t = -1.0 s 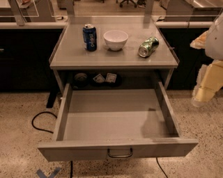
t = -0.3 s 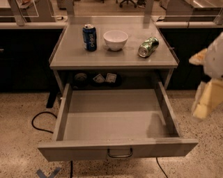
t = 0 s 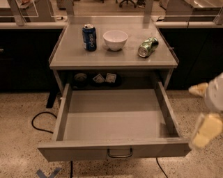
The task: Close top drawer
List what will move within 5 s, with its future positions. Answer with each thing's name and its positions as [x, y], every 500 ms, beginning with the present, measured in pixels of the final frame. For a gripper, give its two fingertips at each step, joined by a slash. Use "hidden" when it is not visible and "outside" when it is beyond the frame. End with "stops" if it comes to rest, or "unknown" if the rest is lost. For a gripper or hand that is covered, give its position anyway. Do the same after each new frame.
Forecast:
gray drawer with metal handle: [117, 119] [117, 119] [117, 119] [117, 119] [116, 116] [116, 114] [116, 112] [116, 108] [115, 105] [116, 102] [115, 99]
robot gripper with yellow fingers: [189, 90]/[194, 147] [186, 132]/[194, 170] [185, 146]/[191, 177] [186, 146]/[188, 177] [187, 141]/[186, 177] [183, 140]/[181, 177] [176, 137]/[175, 177] [168, 135]/[167, 174] [160, 132]/[160, 172] [155, 127]/[154, 164] [153, 122]/[150, 159]

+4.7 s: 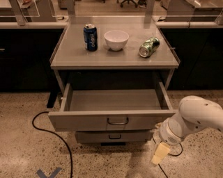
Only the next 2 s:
gray drawer with metal handle: [115, 101] [115, 97] [115, 93] [115, 88] [114, 83]
robot gripper with yellow fingers: [155, 126]/[154, 163] [152, 120]/[148, 157] [149, 112]/[143, 147] [147, 104]/[140, 137] [144, 96]/[137, 127]

